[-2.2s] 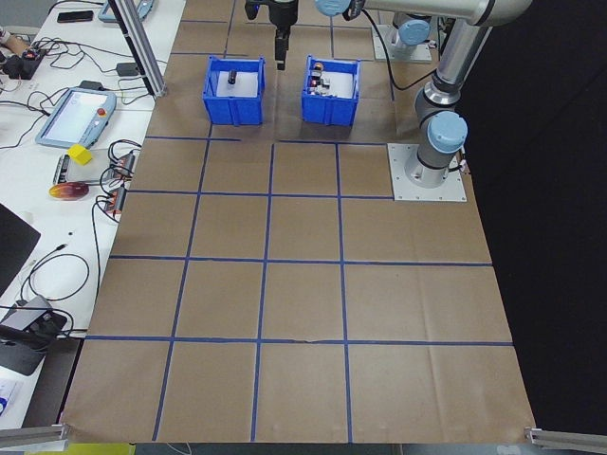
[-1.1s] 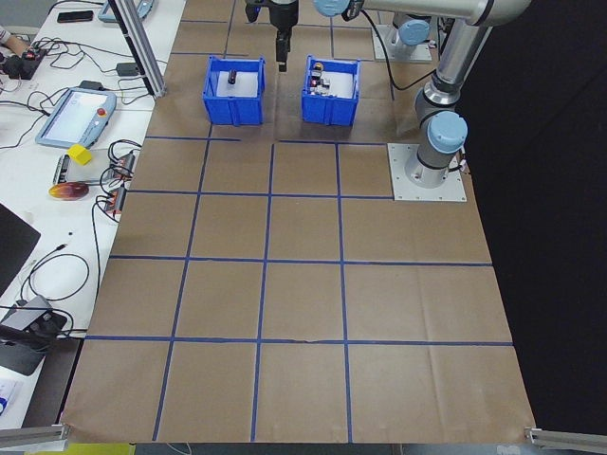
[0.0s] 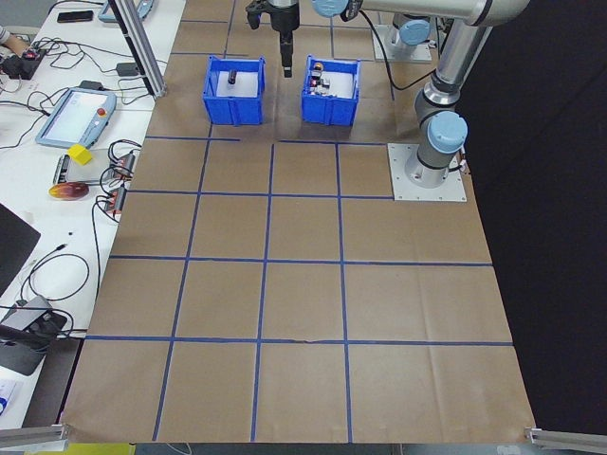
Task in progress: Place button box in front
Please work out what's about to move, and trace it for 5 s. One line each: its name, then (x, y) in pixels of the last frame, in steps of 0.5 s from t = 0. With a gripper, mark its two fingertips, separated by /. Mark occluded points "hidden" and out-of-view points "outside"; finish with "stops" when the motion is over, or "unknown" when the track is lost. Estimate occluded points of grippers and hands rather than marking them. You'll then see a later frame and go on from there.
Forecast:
blue bin with one dark part: (233, 90) (233, 90) (233, 90) (233, 90) (233, 90) (233, 90) (233, 90) (231, 71) (228, 44) (225, 18) (245, 11)
blue bin with buttons: (330, 90) (330, 90) (330, 90) (330, 90) (330, 90) (330, 90) (330, 90) (331, 90) (332, 89) (333, 89) (308, 86)
left gripper: outside outside outside (247, 50)/(272, 51) (247, 72)/(272, 72) (251, 76)/(267, 76) (254, 81)/(262, 81) (253, 64)/(259, 64) (251, 38)/(257, 38) (249, 12)/(254, 12) outside
right gripper: (287, 77)/(287, 67) (307, 77)/(318, 71) (327, 77)/(348, 76) (343, 79)/(372, 79) (349, 82)/(376, 82) (346, 85)/(372, 86) (344, 88)/(369, 90) (347, 88)/(366, 89) (351, 86)/(364, 87) (356, 83)/(361, 84) (332, 79)/(338, 80)

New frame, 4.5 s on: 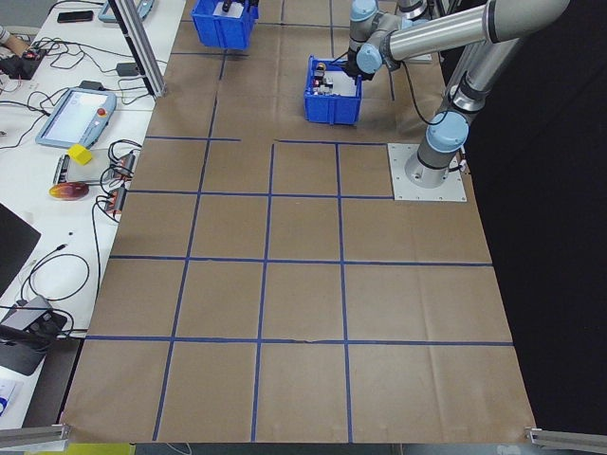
blue bin with one dark part: (225, 17) (246, 11) (262, 6) (272, 6) (282, 5) (286, 5) (289, 8) (294, 15) (298, 22) (304, 36) (310, 55)
blue bin with buttons: (333, 89) (307, 86) (282, 84) (259, 83) (235, 82) (229, 84) stops
left gripper: (249, 11)/(254, 11) outside outside outside outside outside outside outside (322, 19)/(326, 19) (325, 29)/(330, 29) (331, 49)/(337, 49)
right gripper: (356, 83)/(361, 84) (331, 79)/(337, 80) (307, 76)/(313, 77) (284, 75)/(289, 76) (260, 74)/(266, 74) (252, 74)/(258, 75) (260, 73)/(266, 73) (274, 70)/(279, 66) (287, 67)/(292, 60) (298, 70)/(301, 61) (306, 80)/(308, 70)

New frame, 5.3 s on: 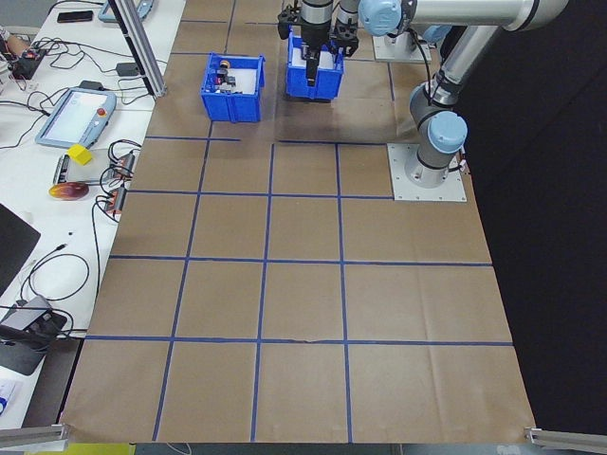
left gripper: (336, 62)/(341, 63) (338, 67)/(343, 68) (332, 66)/(345, 67) (325, 64)/(347, 66) (317, 39)/(339, 41) (309, 16)/(331, 17) outside outside outside outside outside
right gripper: (311, 86)/(312, 76) (304, 79)/(307, 70) (303, 78)/(306, 69) (303, 78)/(306, 68) (301, 77)/(304, 67) (299, 76)/(302, 66) (301, 76)/(303, 66) (304, 76)/(305, 66) stops

